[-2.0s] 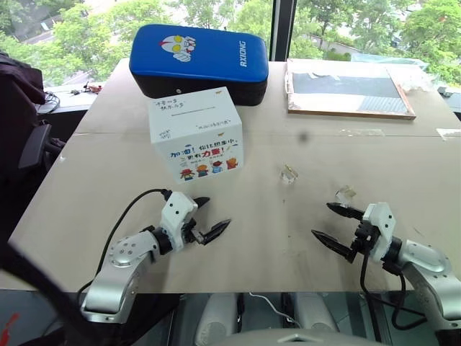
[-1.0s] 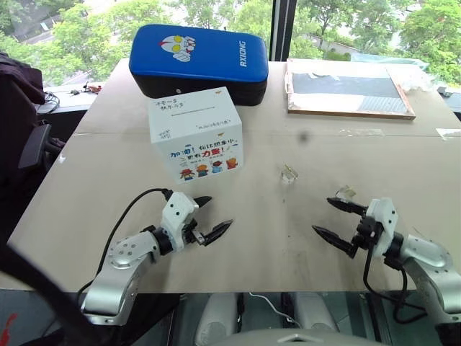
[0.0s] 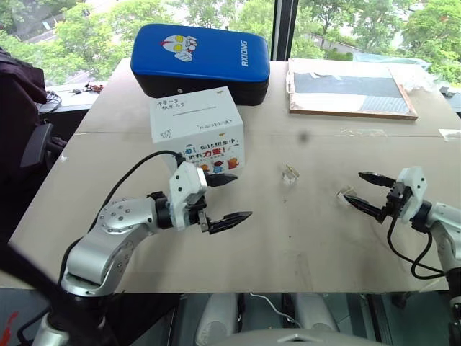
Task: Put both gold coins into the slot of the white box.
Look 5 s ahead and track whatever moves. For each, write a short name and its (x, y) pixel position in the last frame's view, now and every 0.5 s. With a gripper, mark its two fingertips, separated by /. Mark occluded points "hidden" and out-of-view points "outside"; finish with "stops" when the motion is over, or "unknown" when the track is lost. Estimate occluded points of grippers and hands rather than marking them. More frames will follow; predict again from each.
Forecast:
gold coin: (347, 192) (342, 188) (340, 188) (340, 188) (341, 188) (321, 167) (334, 168) (333, 191) (334, 188) (310, 167) (278, 141)
clear acrylic coin stand: (346, 195) (341, 193) (339, 193) (339, 193) (338, 194) (313, 174) (328, 174) (331, 197) (332, 195) hidden hidden
left gripper: (238, 177)/(253, 213) (237, 181)/(252, 216) (236, 184)/(250, 217) (236, 185)/(251, 219) (238, 182)/(252, 217) (248, 164)/(267, 192) (250, 167)/(268, 195) (251, 169)/(268, 198) (250, 171)/(267, 200) (251, 157)/(264, 176) (254, 139)/(260, 147)
right gripper: (358, 174)/(343, 195) (351, 182)/(347, 188) (348, 186)/(344, 194) (345, 178)/(337, 195) (342, 182)/(338, 189) (320, 164)/(318, 167) (333, 164)/(330, 167) (331, 187)/(329, 190) (331, 182)/(329, 185) (309, 160)/(306, 164) (279, 135)/(276, 138)

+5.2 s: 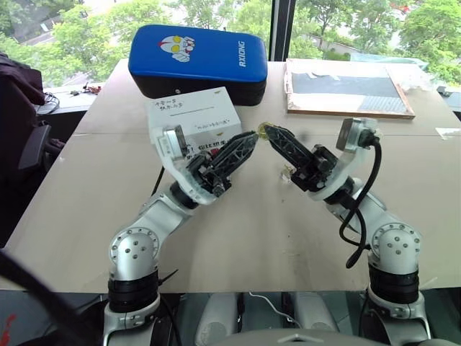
gold coin: (265, 131) (258, 130) (252, 126) (231, 110) (205, 106) (189, 104) (189, 105) (190, 105) hidden hidden hidden
left gripper: (255, 132)/(259, 135) (251, 130)/(255, 133) (246, 127)/(248, 130) (226, 112)/(228, 114) (201, 105)/(203, 108) (186, 102)/(188, 105) (187, 105)/(189, 108) (188, 103)/(191, 109) (192, 94)/(199, 112) (209, 116)/(218, 145) (225, 148)/(236, 179)
right gripper: (267, 125)/(264, 128) (273, 120)/(269, 123) (283, 112)/(278, 116) (305, 113)/(295, 124) (301, 119)/(290, 140) (299, 123)/(287, 150) (298, 123)/(286, 149) (298, 124)/(285, 150) (299, 128)/(285, 152) (296, 144)/(281, 163) (289, 159)/(279, 169)

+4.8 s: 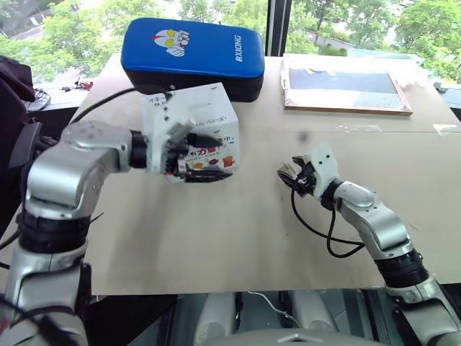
gold coin: (291, 172) hidden (264, 128) (268, 101) (258, 105) (258, 105) (228, 86) (184, 99) (184, 103) stops
left gripper: (223, 143)/(233, 174) (228, 156)/(241, 185) (243, 120)/(260, 133) (241, 96)/(244, 98) (252, 104)/(254, 106) (252, 106)/(254, 108) (222, 86)/(224, 88) (179, 96)/(181, 99) (181, 103)/(183, 106) (180, 105)/(183, 108) (178, 98)/(183, 108)
right gripper: (292, 158)/(277, 172) (284, 161)/(281, 166) (265, 120)/(261, 124) (270, 93)/(267, 95) (259, 97)/(257, 100) (256, 99)/(254, 102) (276, 105)/(261, 107) (274, 119)/(256, 142) (268, 120)/(250, 144) (266, 119)/(247, 144) (268, 108)/(248, 133)

